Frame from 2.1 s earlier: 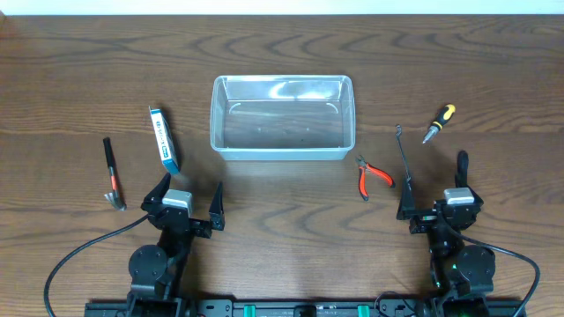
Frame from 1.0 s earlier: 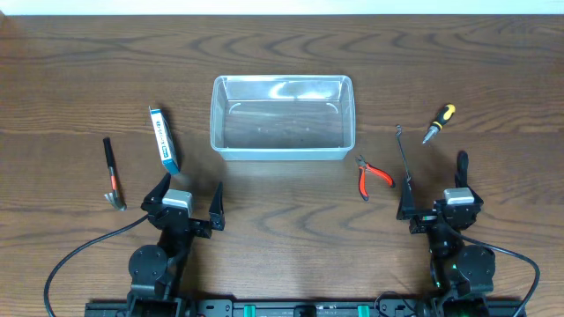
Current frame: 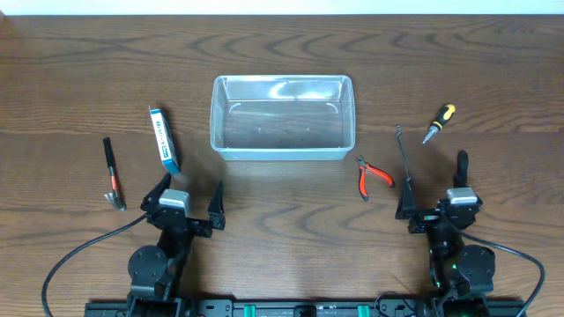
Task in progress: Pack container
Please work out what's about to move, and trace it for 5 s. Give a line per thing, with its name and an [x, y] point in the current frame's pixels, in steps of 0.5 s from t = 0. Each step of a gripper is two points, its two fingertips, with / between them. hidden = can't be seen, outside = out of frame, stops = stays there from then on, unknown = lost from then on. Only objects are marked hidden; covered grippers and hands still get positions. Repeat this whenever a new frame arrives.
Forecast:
blue and white box: [164, 140] [164, 140] [164, 140] [164, 140] [164, 140] [164, 140] [164, 140] [164, 140] [163, 141] [148, 114] hidden
robot's left gripper: [173, 175]/[219, 183] [125, 169]/[179, 161] [128, 140]/[181, 131] [112, 129]/[157, 111] [136, 131]/[177, 123] [149, 146]/[187, 139] [153, 147]/[185, 142] [163, 145]/[176, 143] [167, 146]/[172, 145] [158, 96]/[163, 96] [259, 81]/[261, 86]
robot's right gripper: [403, 179]/[451, 175] [396, 175]/[441, 171] [396, 184]/[442, 187] [394, 181]/[439, 184] [394, 181]/[439, 184] [394, 181]/[439, 184] [394, 182]/[439, 184] [394, 182]/[439, 184] [394, 182]/[439, 184] [394, 180]/[439, 181] [394, 177]/[439, 179]

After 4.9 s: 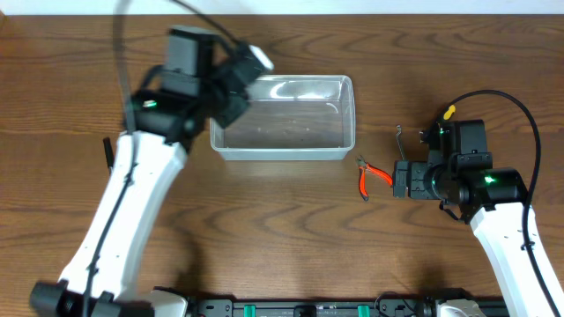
robot's left gripper: [239, 81]/[242, 85] [291, 125]/[292, 129] [291, 137]/[293, 142] [291, 134]/[294, 144] [282, 110]/[288, 130] [270, 102]/[283, 125] [96, 119]/[153, 117] [69, 191]/[113, 165] [92, 193]/[131, 173] [104, 203]/[141, 184] [108, 205]/[142, 188]

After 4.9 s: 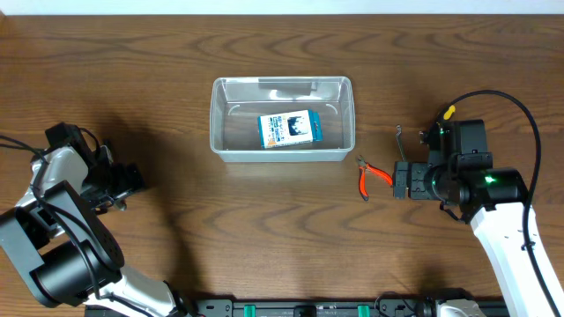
small black and orange hammer: [113, 174] [113, 174] [113, 174] [114, 174] [114, 175] [134, 114] [236, 98] [276, 120] [295, 139] [298, 145] [298, 145]
robot's left gripper: [108, 205]/[143, 188] [112, 203]/[138, 190] [117, 201]/[133, 193] [122, 198]/[128, 195] [124, 197]/[126, 196] [142, 149]/[144, 149] [241, 111]/[242, 114] [264, 131]/[265, 133] [259, 134]/[260, 143] [257, 129]/[259, 144] [257, 128]/[260, 144]

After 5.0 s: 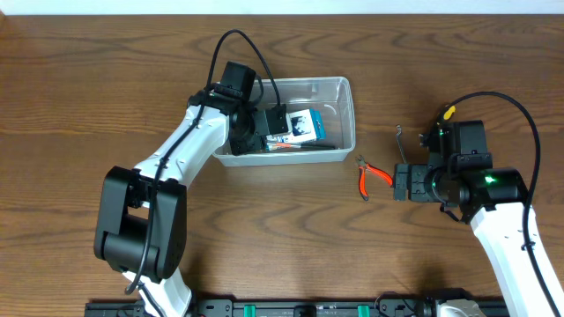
robot's left gripper: [257, 128]/[260, 144] [258, 104]/[265, 118] [251, 124]/[259, 138] [246, 118]/[255, 133] [192, 92]/[234, 116] [105, 173]/[155, 156] [101, 183]/[148, 159] [97, 179]/[144, 156] stops
robot's right gripper: [394, 181]/[439, 182] [394, 181]/[439, 183] [394, 181]/[439, 183] [394, 181]/[439, 182] [394, 151]/[440, 149] [402, 184]/[449, 171] [388, 164]/[424, 145] [381, 173]/[409, 150] [374, 172]/[399, 149] [373, 180]/[397, 158] [374, 177]/[397, 156]

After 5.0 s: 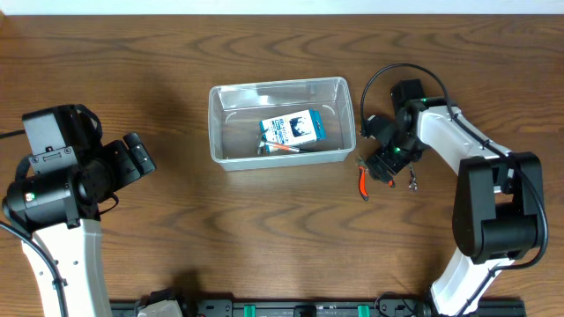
red-handled pliers: [373, 177] [373, 177] [374, 176] [376, 169] [375, 166] [373, 162] [371, 154] [382, 124] [351, 113] [310, 125] [300, 139]
robot's left gripper: [95, 175]/[143, 152] [95, 175]/[143, 152] [95, 175]/[143, 152] [95, 175]/[143, 152] [95, 175]/[143, 152] [94, 172]/[143, 152] [93, 169]/[143, 152] [93, 169]/[143, 153] [94, 164]/[146, 156] stops
robot's right gripper: [374, 177]/[397, 156] [374, 176]/[397, 155] [374, 174]/[391, 157] [378, 169]/[385, 163] [379, 168]/[381, 166] [378, 163]/[378, 162] [376, 154]/[377, 154] [390, 136]/[390, 136] [357, 81]/[358, 81] [300, 114]/[301, 114] [297, 135]/[297, 134]

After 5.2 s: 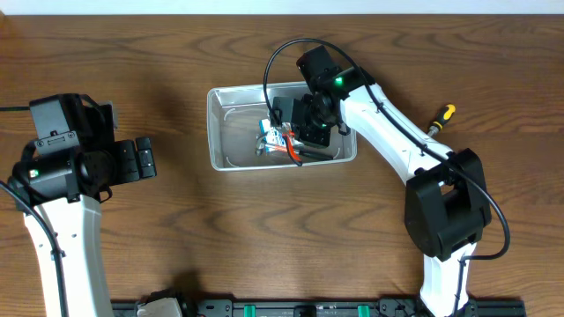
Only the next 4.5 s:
red-handled pliers: [300, 144] [299, 132] [309, 132] [311, 142] stops
robot's left gripper: [96, 164]/[147, 156] [96, 164]/[148, 156] [96, 164]/[148, 156] [96, 164]/[148, 156] [97, 161]/[149, 155] [116, 155]/[166, 155] stops
robot's right gripper: [297, 137]/[297, 137] [299, 124]/[299, 124] [311, 128]/[311, 128] [312, 141]/[315, 134] [309, 102]/[336, 70] [428, 54]/[477, 71] [437, 91]/[468, 122] [429, 104]/[458, 131] [424, 112]/[454, 137] [423, 113]/[454, 136]

